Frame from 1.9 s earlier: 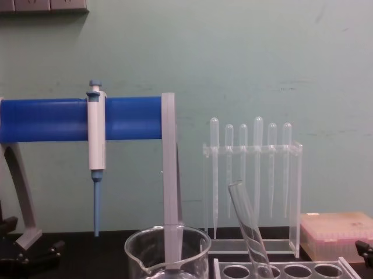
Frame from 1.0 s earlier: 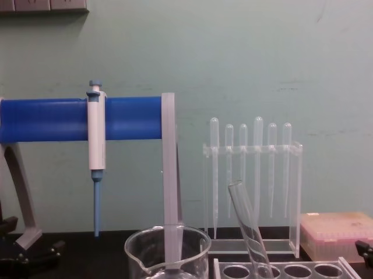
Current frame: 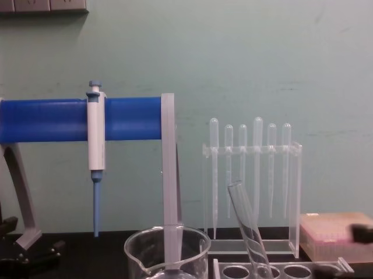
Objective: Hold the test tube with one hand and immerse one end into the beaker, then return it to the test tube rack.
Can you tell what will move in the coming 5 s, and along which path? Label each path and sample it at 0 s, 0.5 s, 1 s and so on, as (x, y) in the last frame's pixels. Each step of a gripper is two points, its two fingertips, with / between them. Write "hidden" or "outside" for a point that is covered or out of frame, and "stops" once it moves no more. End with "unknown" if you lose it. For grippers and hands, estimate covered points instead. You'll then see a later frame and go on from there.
glass test tube: (256, 249) (256, 249) (256, 249) (256, 249) (257, 247) (261, 226) (265, 195) (268, 187) (270, 178) (272, 173) (272, 173)
robot's right gripper: (321, 276)/(355, 235) (239, 269)/(267, 229) (234, 247)/(263, 211) (235, 238)/(257, 213) (232, 230)/(242, 219) (236, 208)/(243, 201) (249, 139)/(258, 135) (253, 135)/(262, 131) stops

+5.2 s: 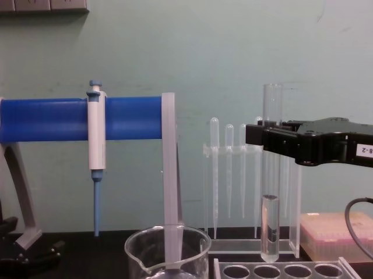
glass test tube: (272, 173) (272, 173) (272, 173) (272, 173) (272, 173) (272, 173) (267, 169) (262, 164) (206, 145) (169, 171) (166, 225)
robot's right gripper: (252, 136)/(261, 132) (252, 136)/(261, 132) (252, 136)/(261, 132) (252, 136)/(261, 132) (252, 136)/(261, 132) (252, 136)/(261, 132) (252, 136)/(261, 132) (249, 132)/(257, 128) (188, 102)/(198, 99) (150, 132)/(159, 129) (145, 197)/(153, 192)

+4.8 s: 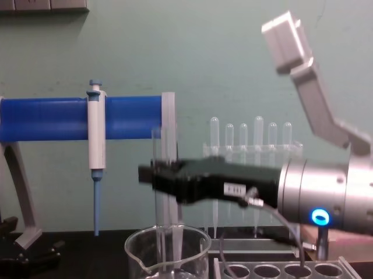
glass test tube: (167, 208) (166, 234) (169, 232) (172, 230) stops
robot's right gripper: (145, 173)/(154, 168) (145, 207)/(154, 201) (153, 200)/(162, 194) stops

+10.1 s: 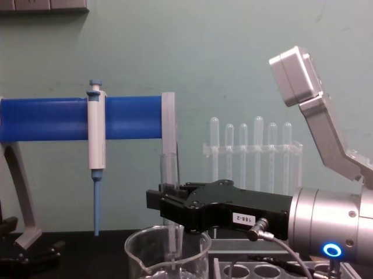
glass test tube: (172, 230) (172, 230) (172, 230) (172, 230) (172, 230) (172, 230) (174, 174) (204, 104) (245, 150) (266, 180) (271, 199)
robot's right gripper: (153, 199)/(162, 193) (153, 199)/(162, 193) (153, 199)/(162, 193) (153, 199)/(162, 193) (153, 199)/(162, 193) (153, 199)/(162, 193) (147, 141)/(156, 136) (194, 55)/(204, 51) (238, 112)/(248, 108) (248, 143)/(257, 139) (252, 163)/(261, 158)

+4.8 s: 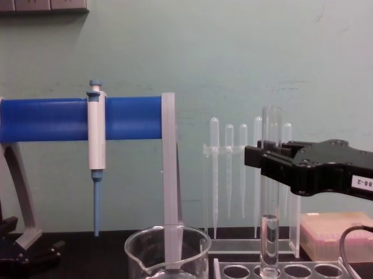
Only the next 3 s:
glass test tube: (270, 193) (273, 209) (275, 224) (268, 235) (262, 245) stops
robot's right gripper: (251, 157)/(260, 152) (254, 171)/(263, 166) (255, 190)/(264, 184) (251, 207)/(260, 201) (238, 219)/(250, 209) (246, 233)/(277, 209) (345, 231)/outside

